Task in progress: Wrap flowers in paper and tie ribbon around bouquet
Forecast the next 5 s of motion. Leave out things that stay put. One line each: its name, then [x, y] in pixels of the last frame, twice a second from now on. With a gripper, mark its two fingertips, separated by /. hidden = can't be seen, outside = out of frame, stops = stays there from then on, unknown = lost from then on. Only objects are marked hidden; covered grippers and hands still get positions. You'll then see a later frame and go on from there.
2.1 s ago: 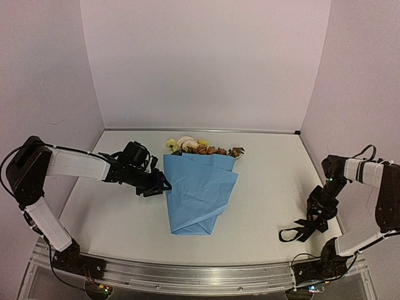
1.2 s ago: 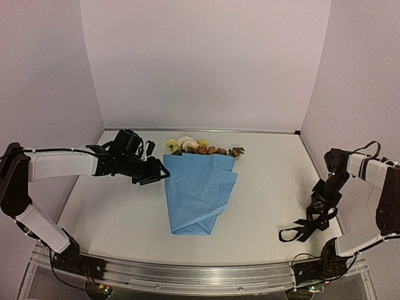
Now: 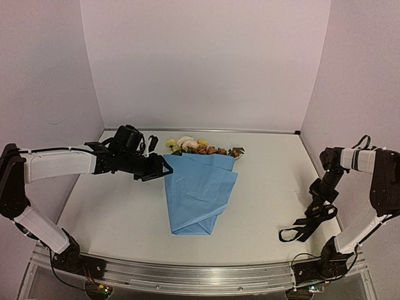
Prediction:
black printed ribbon: [311, 223] [297, 215] [277, 213] [262, 218] [253, 215] [233, 212] [227, 211] [224, 210] [221, 209] [213, 208] [202, 203]
left gripper: [173, 171]/[163, 176] [196, 178]/[183, 189] [211, 184]/[197, 201] [211, 181]/[203, 196] [195, 175]/[194, 179] [162, 170]/[161, 173] [152, 169]/[151, 172] [149, 169]/[148, 172] [146, 169]/[144, 173] [125, 171]/[124, 174] [100, 174]/[98, 176]
right gripper: [316, 202]/[319, 204] [273, 181]/[275, 183] [230, 170]/[232, 172] [213, 176]/[218, 179] [229, 184]/[240, 191] [268, 200]/[281, 210] [278, 201]/[290, 211] [278, 196]/[286, 204] [278, 191]/[283, 197] [279, 194]/[281, 197] [296, 185]/[299, 186]

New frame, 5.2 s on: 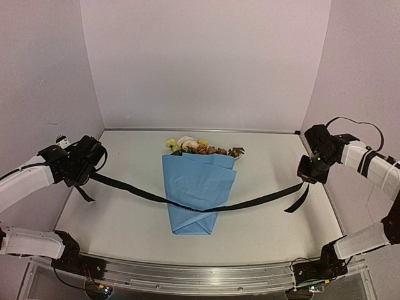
flower bouquet in blue paper: [199, 184] [199, 184] [199, 184] [199, 184] [199, 184] [198, 184] [197, 184] [197, 181] [199, 177] [199, 186] [200, 194]
black printed ribbon: [197, 201] [200, 209] [200, 218] [200, 223] stops
left gripper: [89, 175]/[88, 177] [89, 201]/[87, 203] [86, 204]/[80, 208] [105, 198]/[95, 204] [147, 184]/[134, 191] [171, 183]/[156, 190] [182, 190]/[169, 198] [188, 187]/[179, 190] [189, 184]/[183, 186] [178, 185]/[167, 192] [166, 186]/[151, 198]
right gripper: [304, 181]/[307, 182] [307, 202]/[311, 202] [314, 206]/[318, 207] [299, 205]/[306, 207] [258, 195]/[273, 201] [232, 191]/[248, 198] [215, 191]/[226, 198] [214, 187]/[222, 190] [216, 182]/[222, 184] [222, 187]/[232, 192] [227, 193]/[242, 200]

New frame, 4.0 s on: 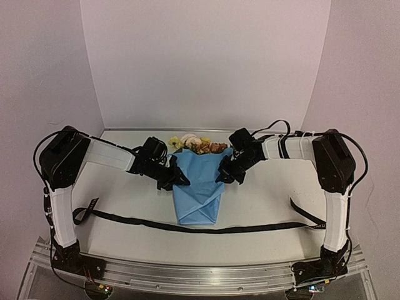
flower bouquet in blue paper: [199, 177] [199, 185] [200, 193] [201, 201] stops
black printed ribbon: [201, 226] [201, 226] [201, 226] [201, 226] [201, 226] [201, 226] [201, 225] [202, 224] [202, 223] [204, 213] [211, 199]
left gripper: [190, 184]/[184, 186] [178, 185]/[168, 191] [167, 186]/[152, 197] [154, 187]/[136, 203] [126, 194]/[110, 207] [98, 200]/[85, 211] [93, 203]/[83, 212] [89, 204]/[84, 209] [86, 204]/[84, 206] [92, 187]/[89, 189] [125, 170]/[123, 173]
right gripper: [216, 181]/[221, 183] [221, 187]/[231, 191] [227, 192]/[241, 199] [234, 198]/[252, 207] [259, 207]/[278, 217] [285, 215]/[303, 226] [291, 218]/[309, 231] [295, 219]/[311, 233] [300, 221]/[311, 231] [305, 207]/[308, 210] [298, 181]/[301, 182]

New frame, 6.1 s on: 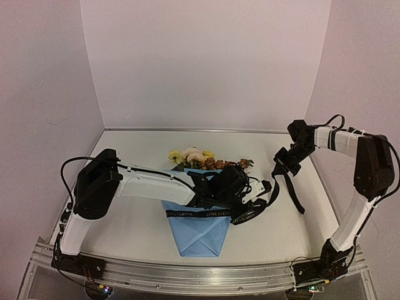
black printed ribbon: [236, 206] [226, 204] [230, 203] [218, 211] [217, 219] [217, 221] stops
left gripper: [265, 202]/[262, 205] [258, 195]/[251, 202] [243, 187]/[228, 198] [188, 190]/[174, 201] [178, 197]/[165, 206] [174, 197]/[161, 206] [170, 194]/[157, 205] [172, 200]/[159, 211] [172, 200]/[159, 212] [176, 204]/[163, 216] [188, 212]/[176, 222]
right gripper: [273, 173]/[276, 175] [254, 159]/[257, 161] [247, 152]/[250, 155] [214, 203]/[223, 206] [210, 209]/[219, 211] [207, 214]/[214, 217] [202, 223]/[208, 226] [199, 222]/[204, 226] [195, 224]/[200, 229] [198, 221]/[203, 226] [204, 215]/[209, 221]

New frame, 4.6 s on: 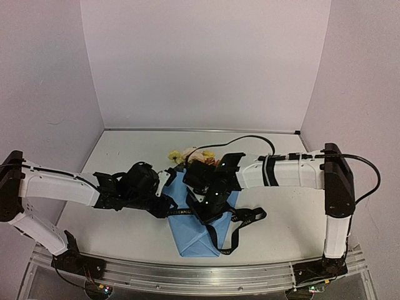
black printed ribbon: [219, 220] [221, 219] [221, 218] [220, 217] [220, 216] [220, 215] [219, 215] [219, 214] [219, 214] [219, 214] [214, 210]
left gripper: [177, 206]/[165, 217] [192, 214]/[179, 224] [188, 209]/[177, 222] [187, 199]/[174, 214] [188, 198]/[173, 212] [188, 200]/[173, 212] [191, 194]/[178, 205] [195, 187]/[184, 195] [197, 187]/[188, 194] [196, 187]/[192, 191] [186, 174]/[183, 177]
right gripper: [200, 219]/[205, 224] [206, 213]/[211, 219] [207, 213]/[212, 221] [205, 214]/[209, 224] [199, 205]/[205, 216] [198, 197]/[206, 208] [198, 192]/[206, 204] [199, 189]/[205, 200] [198, 189]/[205, 200] [198, 189]/[204, 200] [222, 199]/[235, 202]

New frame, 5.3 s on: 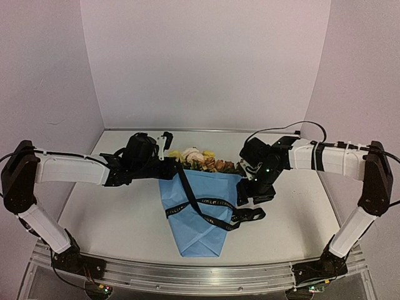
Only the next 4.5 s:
black printed ribbon: [211, 208] [209, 207] [208, 207] [205, 206] [200, 206] [195, 203] [192, 204] [191, 205] [194, 206] [197, 207]
left gripper: [179, 166]/[177, 169] [166, 170]/[164, 173] [152, 174]/[150, 177] [140, 178]/[138, 181] [128, 183]/[126, 185] [114, 187]/[112, 189] [105, 192]/[102, 194] [98, 194]/[93, 197] [99, 183]/[87, 195] [101, 174]/[81, 193]
right gripper: [238, 205]/[254, 203] [243, 207]/[259, 207] [248, 210]/[264, 211] [254, 212]/[266, 213] [261, 206]/[267, 207] [273, 197]/[276, 198] [283, 201]/[286, 203] [289, 204]/[293, 206] [286, 205]/[295, 209] [284, 205]/[296, 211]

